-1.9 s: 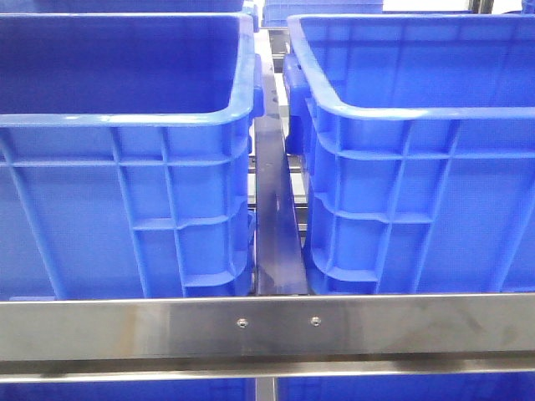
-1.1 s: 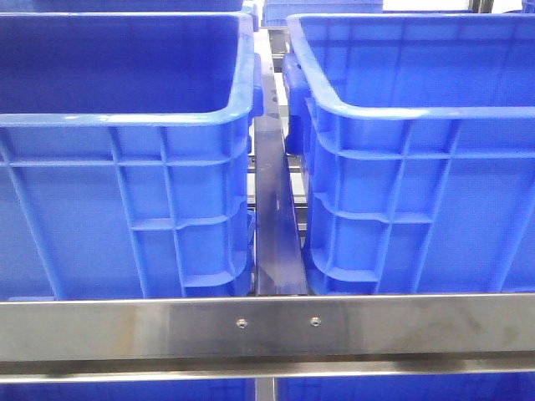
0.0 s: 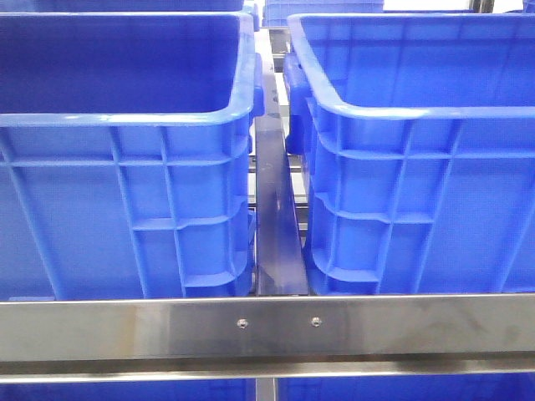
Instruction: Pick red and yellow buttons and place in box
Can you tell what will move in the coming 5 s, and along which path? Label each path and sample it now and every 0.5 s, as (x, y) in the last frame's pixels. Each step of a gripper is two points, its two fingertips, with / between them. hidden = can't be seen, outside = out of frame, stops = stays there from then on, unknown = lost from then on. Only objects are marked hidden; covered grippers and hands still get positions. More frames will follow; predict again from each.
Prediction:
red push button: hidden hidden hidden hidden (23, 113) (64, 14) (217, 3) (251, 3) stops
left gripper: outside (0, 104)/(3, 96) (0, 142)/(30, 136) (0, 160)/(27, 155) (0, 129)/(21, 123) (43, 38)/(77, 10) (203, 18)/(232, 0) (239, 18)/(267, 0) stops

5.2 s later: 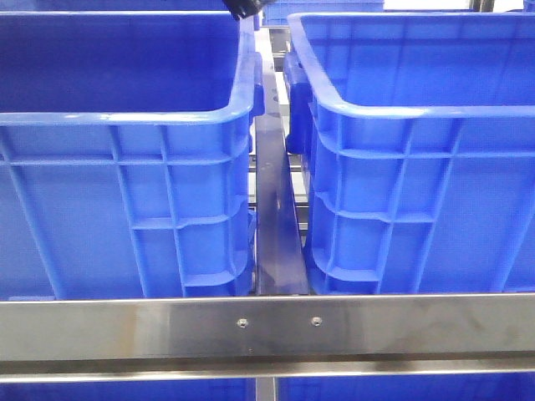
red push button: (251, 2) (251, 3) (306, 3) (413, 28) (455, 75) (445, 93) (435, 110) (431, 117) stops
left gripper: (240, 14)/(268, 0) (239, 16)/(267, 0) (233, 15)/(285, 0) (220, 9)/(305, 0) (220, 11)/(305, 0) (220, 11)/(305, 0) (220, 11)/(305, 0) (220, 11)/(305, 0) (217, 13)/(302, 0) (139, 28)/(224, 16) (18, 79)/(102, 71)
right gripper: outside outside outside outside (441, 42)/(465, 53) (425, 66)/(452, 75) (409, 90)/(440, 98) (408, 76)/(445, 80) (419, 39)/(458, 40) outside outside

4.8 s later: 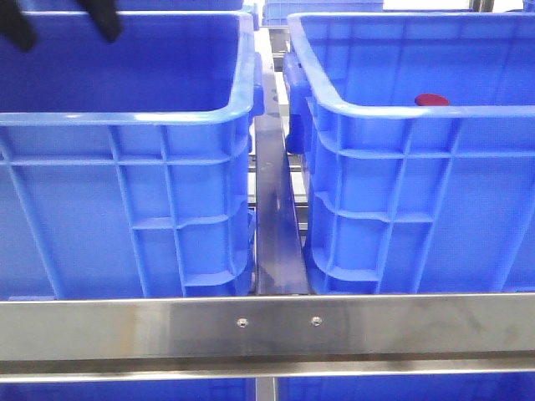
yellow push button: hidden hidden hidden hidden (72, 95) (190, 23) (270, 28) (283, 33) (283, 33) (309, 30) (376, 22)
left gripper: (28, 48)/(113, 39) (4, 125)/(85, 119) (25, 163)/(104, 159) (54, 177)/(90, 173) (48, 124)/(86, 122) (175, 41)/(206, 24) (252, 45)/(291, 28) (263, 50)/(304, 35) (263, 50)/(304, 35) (260, 48)/(308, 32) (252, 44)/(317, 24)

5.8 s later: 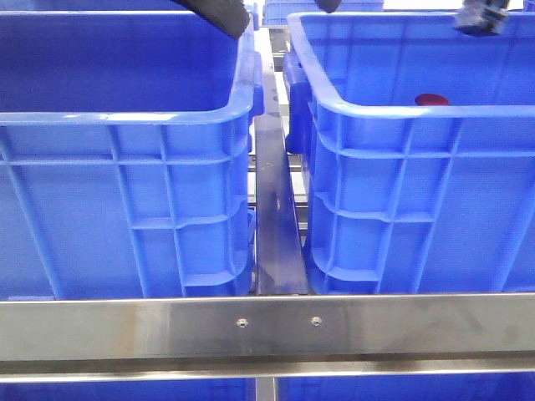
yellow push button: (483, 10) (518, 68) (505, 94) (500, 111) (500, 111) hidden hidden hidden hidden hidden hidden
right gripper: outside (498, 33)/(533, 35) (484, 67)/(522, 69) (478, 87)/(518, 90) (477, 86)/(517, 89) (477, 82)/(516, 84) (485, 65)/(521, 67) (496, 43)/(528, 43) outside outside outside

